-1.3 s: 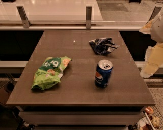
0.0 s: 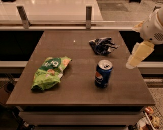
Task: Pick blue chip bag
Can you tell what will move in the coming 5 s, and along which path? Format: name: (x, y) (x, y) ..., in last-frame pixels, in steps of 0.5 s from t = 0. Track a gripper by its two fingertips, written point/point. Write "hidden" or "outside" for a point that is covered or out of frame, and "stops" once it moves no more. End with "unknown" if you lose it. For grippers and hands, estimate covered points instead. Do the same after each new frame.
blue chip bag: (103, 46) (103, 46) (103, 46) (103, 46) (103, 46) (103, 46) (101, 45) (99, 45) (98, 44) stops
robot gripper with yellow fingers: (129, 67)/(133, 29) (120, 61)/(128, 29) (112, 55)/(124, 27) (106, 52)/(120, 30) (102, 53)/(117, 34) (99, 54)/(113, 37) (94, 53)/(108, 37) (96, 51)/(104, 40) (97, 50)/(102, 43) (97, 49)/(101, 44) (98, 48)/(100, 44)

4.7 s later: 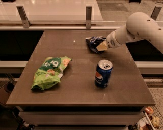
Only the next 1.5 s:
blue chip bag: (98, 44) (97, 43) (98, 39) (98, 35)
robot gripper with yellow fingers: (98, 49)/(100, 44) (99, 46)/(100, 43) (100, 42)/(101, 39) (101, 39)/(102, 36)

